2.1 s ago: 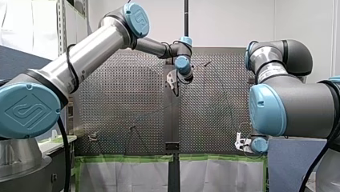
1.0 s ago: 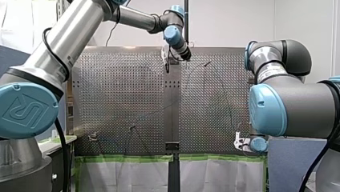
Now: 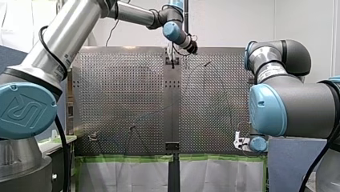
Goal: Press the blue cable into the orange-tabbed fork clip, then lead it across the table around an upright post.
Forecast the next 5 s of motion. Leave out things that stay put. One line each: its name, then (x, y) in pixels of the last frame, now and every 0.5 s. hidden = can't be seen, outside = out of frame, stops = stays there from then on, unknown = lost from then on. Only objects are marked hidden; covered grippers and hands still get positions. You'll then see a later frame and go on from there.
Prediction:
robot's left gripper: (196, 49) (194, 55) (192, 55) (191, 55) (190, 57) (187, 48) (181, 37) (177, 26) (170, 17) (168, 27) (167, 48)

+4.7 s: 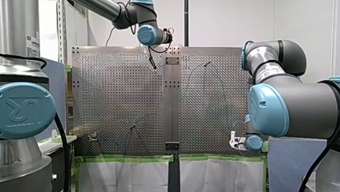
robot's left gripper: (168, 37) (166, 54) (165, 67) (164, 80) (157, 92) (153, 96) (154, 90) stops

